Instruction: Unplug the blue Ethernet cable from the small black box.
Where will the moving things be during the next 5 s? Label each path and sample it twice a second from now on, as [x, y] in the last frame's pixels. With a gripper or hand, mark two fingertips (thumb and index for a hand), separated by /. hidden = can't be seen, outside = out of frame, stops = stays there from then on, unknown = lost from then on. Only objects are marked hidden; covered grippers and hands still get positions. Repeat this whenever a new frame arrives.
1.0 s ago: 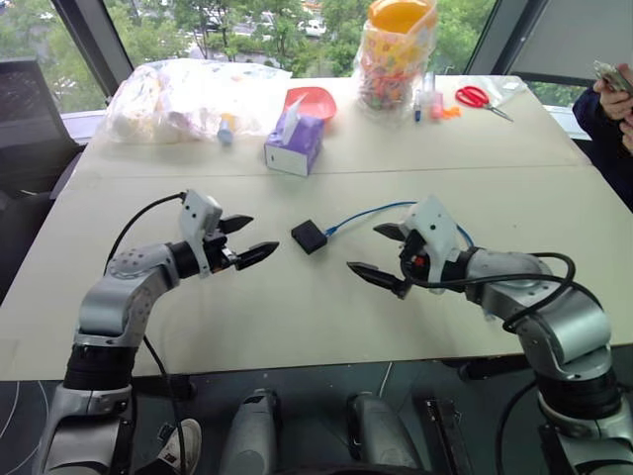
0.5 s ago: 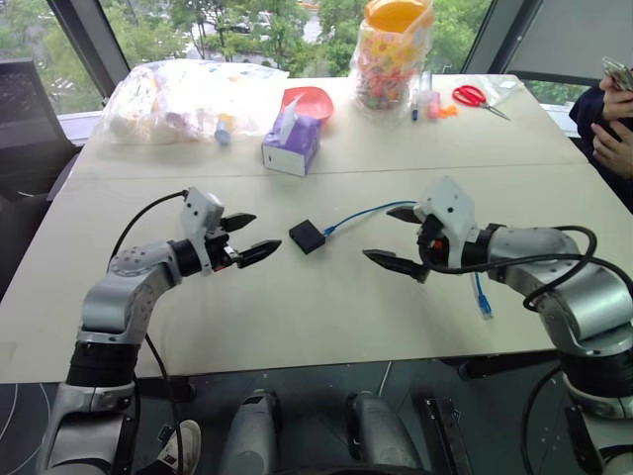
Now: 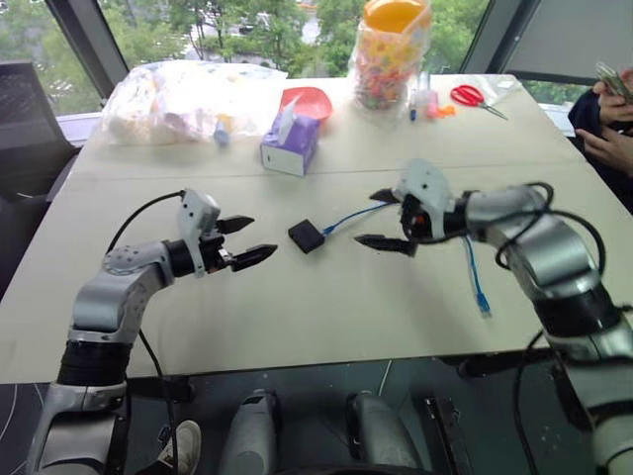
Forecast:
small black box: [308, 237] [308, 237] [307, 230] [306, 222] [302, 225] [298, 225] [294, 226] [293, 231] [293, 237] stops
blue Ethernet cable: [424, 236] [424, 236] [423, 238] [422, 240] [421, 245] [420, 248] [419, 251] [419, 254] [419, 257] [424, 262] [423, 262]
smartphone: [615, 82] [613, 87] [612, 84] [607, 83] [607, 87] [607, 90] stops
left gripper: [255, 220]/[278, 245] [255, 215]/[281, 240] [249, 216]/[276, 242] [241, 216]/[271, 241] [256, 212]/[279, 234] [273, 215]/[286, 231] [289, 217]/[293, 227] [288, 221]/[291, 231] [287, 227]/[288, 237] stops
right gripper: [369, 197]/[353, 237] [342, 196]/[339, 232] [332, 215]/[330, 237] [323, 231]/[322, 237] [324, 231]/[323, 237] [323, 227]/[323, 234] [321, 224]/[322, 231] [319, 222]/[316, 238] [315, 220]/[309, 248] [315, 237]/[311, 256] [315, 239]/[313, 247]
human hand on the left: [625, 72]/[595, 87] [624, 74]/[593, 91] [623, 75]/[593, 88] [618, 76]/[590, 86] [616, 78]/[588, 88] [613, 80]/[586, 90] stops
human hand on the right: [604, 129]/[577, 131] [607, 129]/[581, 132] [613, 128]/[586, 128] [613, 124]/[589, 126] [612, 125]/[588, 128] [612, 125]/[588, 128] [611, 126]/[589, 129] [615, 126]/[591, 127] [616, 125]/[592, 125] [609, 127]/[586, 131] [610, 127]/[587, 130]

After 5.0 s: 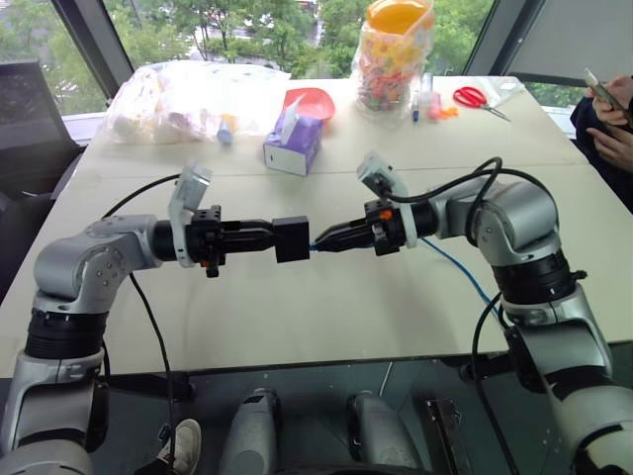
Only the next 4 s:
small black box: [291, 238] [291, 238] [291, 237] [292, 236] [293, 236] [288, 234] [283, 233] [315, 209] [317, 217]
blue Ethernet cable: [423, 262] [424, 264] [424, 264] [424, 263] [424, 263] [432, 254] [442, 241] [452, 238] [452, 238]
left gripper: [285, 228]/[287, 237] [284, 228]/[286, 237] [284, 227]/[286, 237] [286, 226]/[288, 236] [286, 226]/[288, 236] [282, 225]/[284, 235] [278, 224]/[280, 235] [308, 204]/[314, 213] [301, 213]/[317, 231]
right gripper: [315, 239]/[313, 247] [315, 236]/[313, 251] [316, 237]/[313, 258] [316, 237]/[313, 258] [318, 239]/[314, 248] [330, 220]/[328, 227] [346, 195]/[345, 201] [374, 194]/[372, 200] [395, 203]/[367, 216]
human hand on the left: [612, 83]/[587, 92] [614, 83]/[589, 93] [616, 84]/[590, 95] [617, 82]/[591, 93] [618, 81]/[591, 94] [619, 82]/[592, 95] [620, 83]/[593, 95] stops

